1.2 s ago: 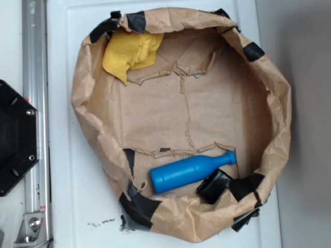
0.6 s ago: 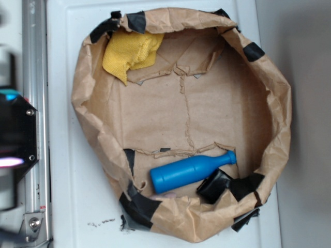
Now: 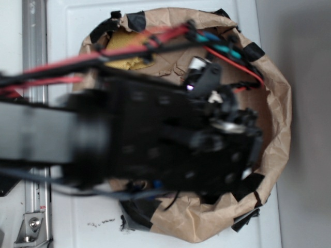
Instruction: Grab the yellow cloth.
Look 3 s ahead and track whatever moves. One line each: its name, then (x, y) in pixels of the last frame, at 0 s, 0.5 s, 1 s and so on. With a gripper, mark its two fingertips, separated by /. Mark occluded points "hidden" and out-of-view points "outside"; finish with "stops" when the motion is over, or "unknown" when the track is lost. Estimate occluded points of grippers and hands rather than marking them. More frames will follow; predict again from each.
yellow cloth: (131, 53) (131, 53) hidden hidden hidden (136, 74) (122, 85)
black robot gripper: (194, 109)/(186, 160) (150, 61)/(144, 102) (143, 54)/(139, 82) (136, 48)/(134, 62) (138, 56)/(136, 68) (141, 71)/(140, 85) (127, 85)/(127, 101)

